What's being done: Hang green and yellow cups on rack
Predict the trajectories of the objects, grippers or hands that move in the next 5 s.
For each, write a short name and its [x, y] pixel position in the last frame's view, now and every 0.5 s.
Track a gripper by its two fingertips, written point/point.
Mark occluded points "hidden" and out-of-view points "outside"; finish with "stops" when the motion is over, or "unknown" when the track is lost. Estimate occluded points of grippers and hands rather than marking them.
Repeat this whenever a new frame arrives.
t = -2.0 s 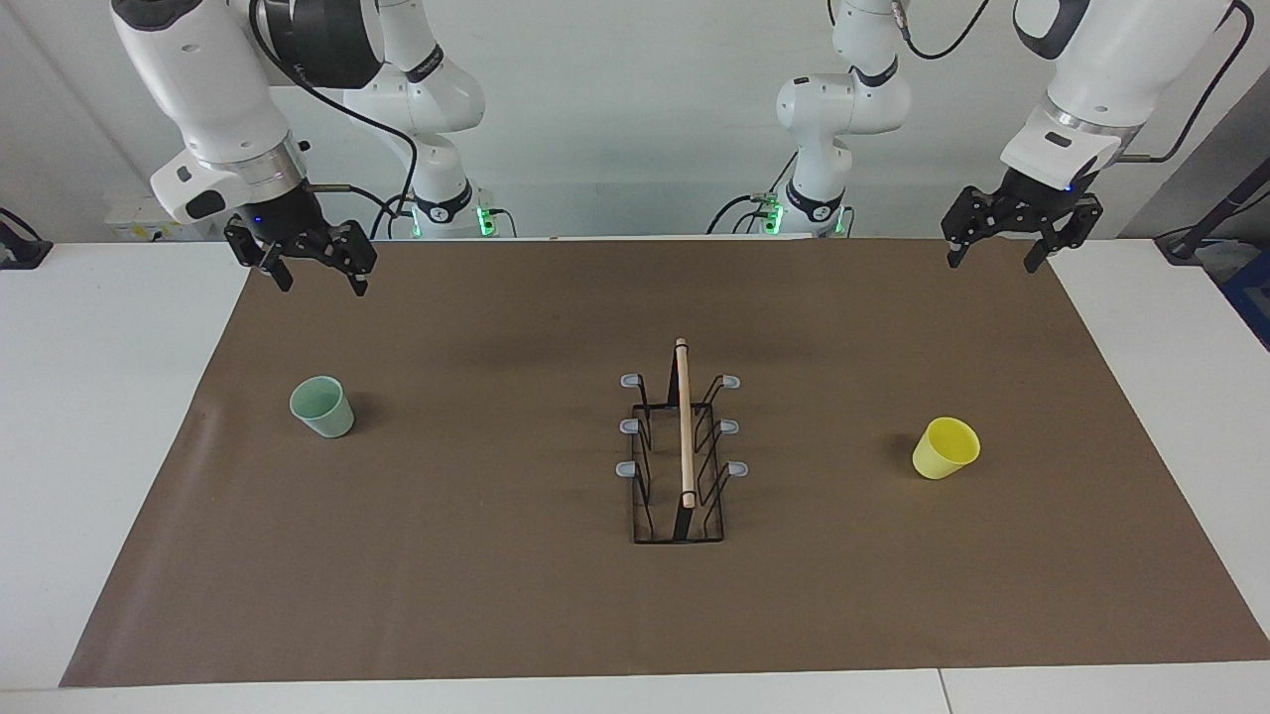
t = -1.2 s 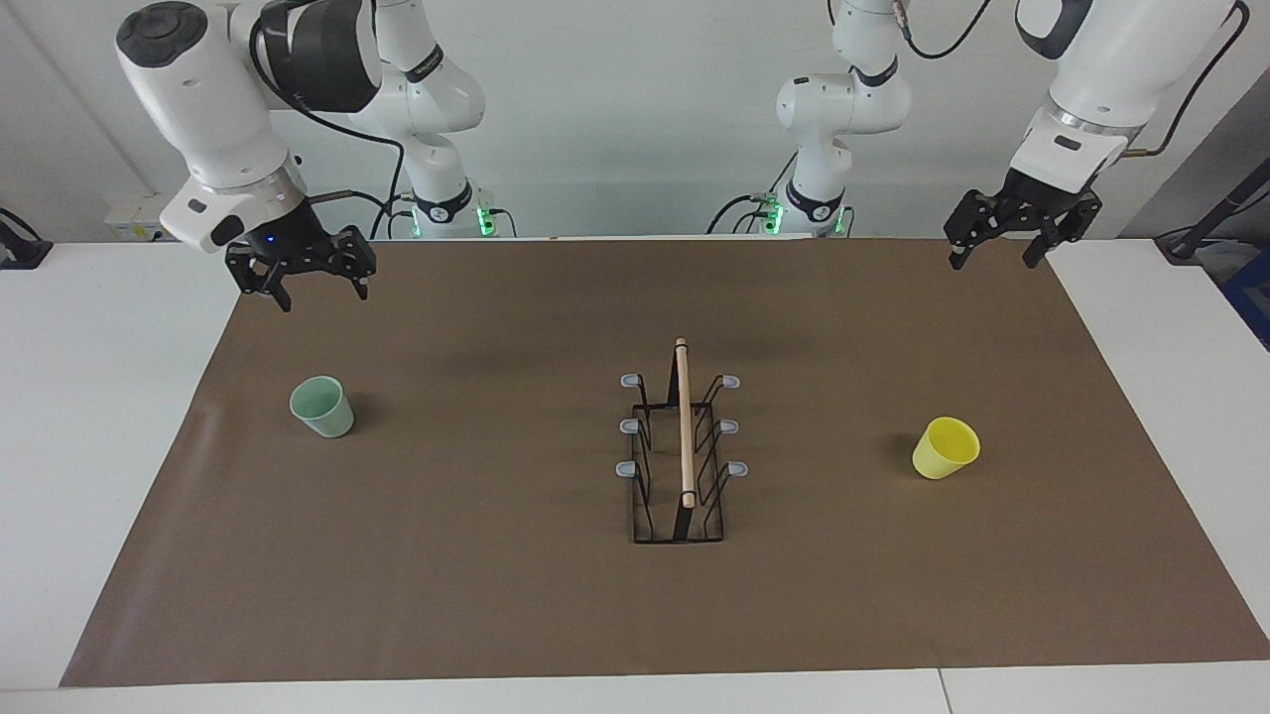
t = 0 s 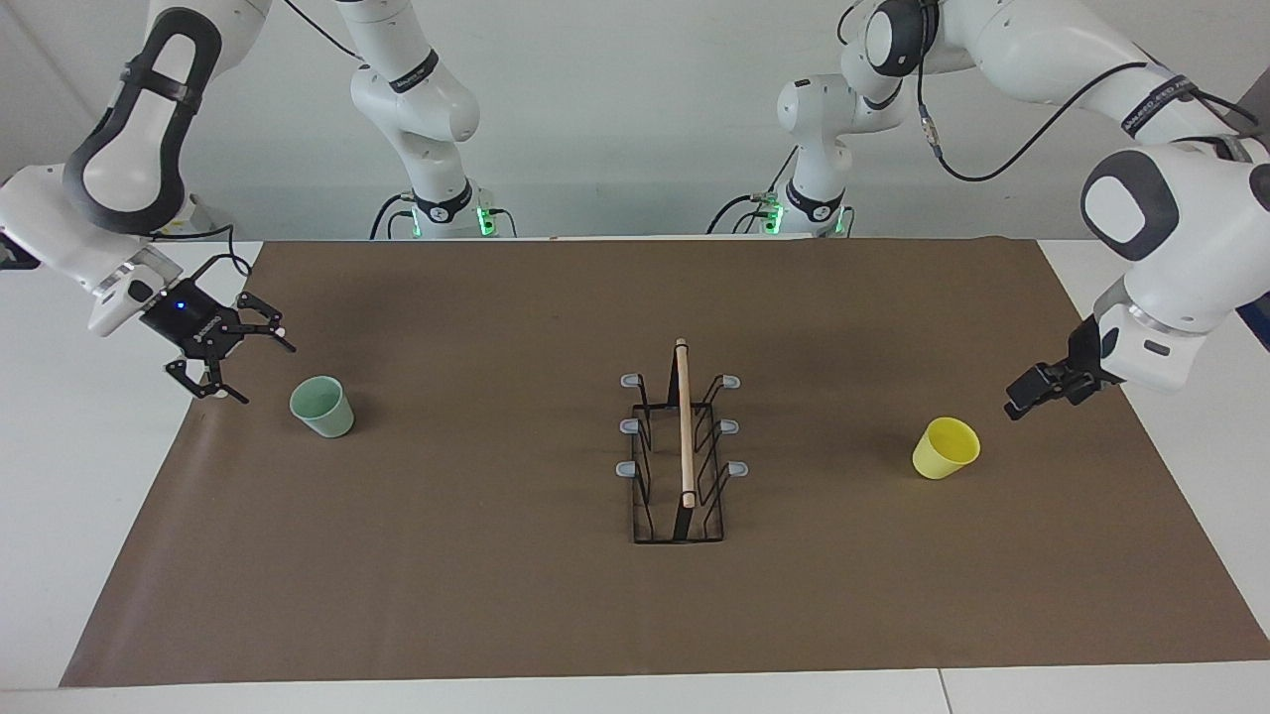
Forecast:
green cup: [321, 407] [321, 407] [322, 407] [325, 407] [323, 412] [305, 418] [298, 389] [309, 379] [352, 358] [395, 341] [448, 325]
yellow cup: [945, 448] [945, 448] [945, 448] [945, 448] [945, 448] [939, 452] [937, 456] [931, 458] [913, 466] [934, 466] [983, 456]
robot's left gripper: [1016, 411]/[1072, 397] [1008, 456]/[1043, 428] [1017, 474]/[1018, 429] [1024, 492]/[994, 443] [1003, 482]/[960, 439] [979, 480]/[932, 441] [965, 485]/[918, 446] [948, 493]/[899, 455] [928, 497]/[892, 469] [955, 500]/[916, 479] [1020, 489]/[975, 470]
robot's right gripper: [250, 400]/[293, 354] [281, 407]/[312, 361] [295, 433]/[329, 388] [325, 446]/[355, 401] [339, 447]/[360, 416] [318, 454]/[341, 421] [300, 422]/[325, 386] [302, 408]/[331, 372] [334, 375]/[369, 345] [382, 344]/[422, 328] [465, 313]/[495, 323]

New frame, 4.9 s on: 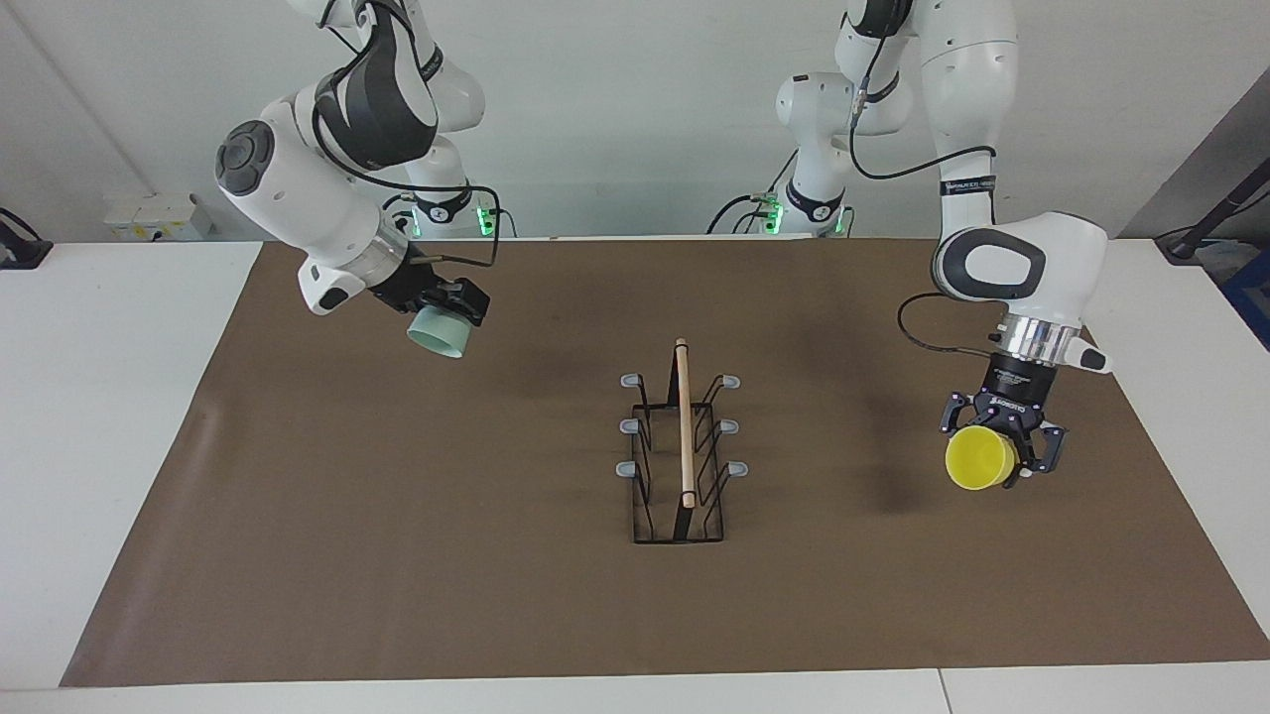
green cup: [442, 327] [479, 314] [560, 333] [597, 348] [606, 353] [623, 353] [632, 360] [637, 368] [631, 391] stops
yellow cup: [980, 456] [996, 454] [981, 438] [929, 402] [884, 382] [804, 365] [776, 365] [761, 369] [744, 372] [731, 373] [726, 384]
robot's left gripper: [1013, 490]/[968, 471] [1030, 488]/[993, 466] [996, 471]/[979, 450] [944, 437]/[952, 417] [832, 408]/[863, 391] [790, 396]/[821, 378] [768, 396]/[796, 378] [758, 399]/[785, 382] [739, 402]/[766, 386] [726, 401]/[752, 385] [724, 399]/[762, 376]
robot's right gripper: [452, 319]/[485, 323] [529, 310]/[542, 334] [620, 329]/[609, 367] [624, 342]/[602, 385] [658, 339]/[640, 378] [658, 342]/[640, 378] [665, 352]/[648, 386] [666, 359]/[652, 392] [665, 349]/[646, 394] [653, 346]/[637, 389] [605, 349]/[596, 385]

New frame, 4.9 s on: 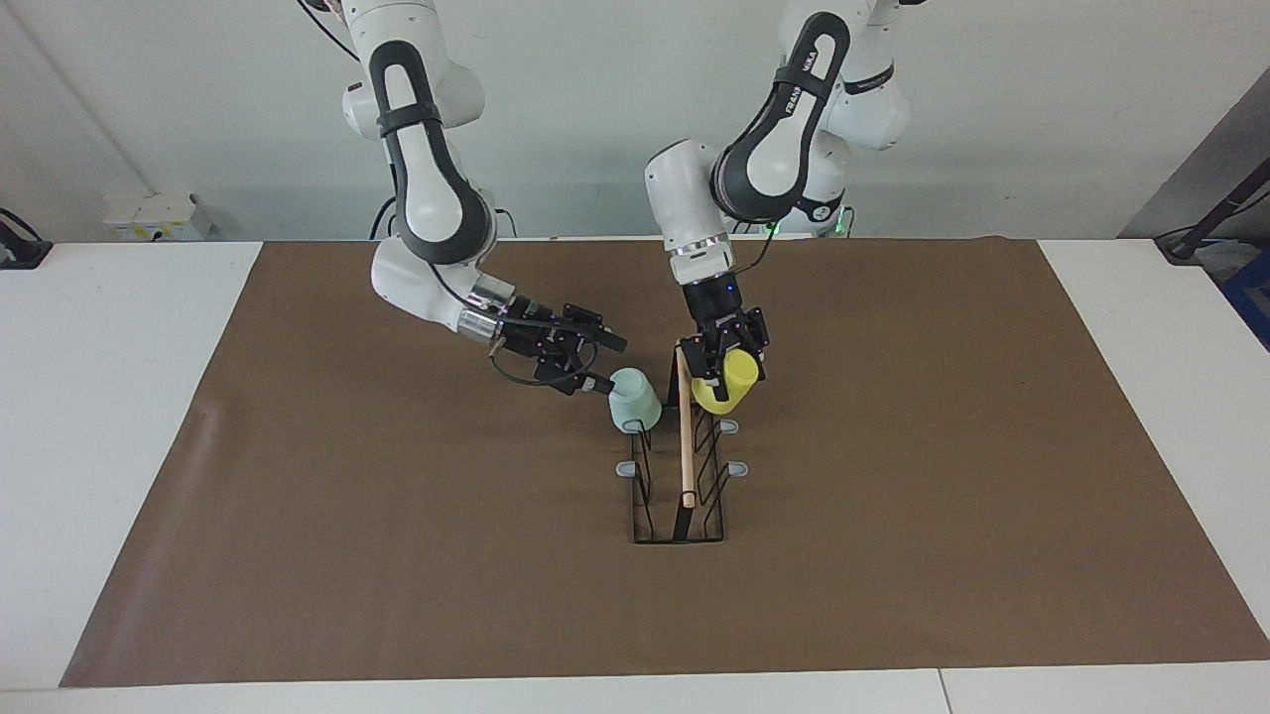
robot's left gripper: [725, 400]/[761, 378] [751, 397]/[792, 374] [811, 405]/[867, 380] [914, 378]/[985, 367] [984, 330]/[1056, 332] [997, 287]/[1066, 290] [993, 253]/[1064, 258] [963, 241]/[1035, 250] [957, 242]/[1028, 251] [956, 252]/[1028, 261] [956, 262]/[1027, 271]
robot's right gripper: [614, 349]/[604, 386] [546, 348]/[554, 371] [432, 360]/[480, 372] [315, 317]/[380, 326] [287, 283]/[356, 295] [282, 281]/[350, 291] [282, 273]/[351, 280] [280, 260]/[351, 267] stops

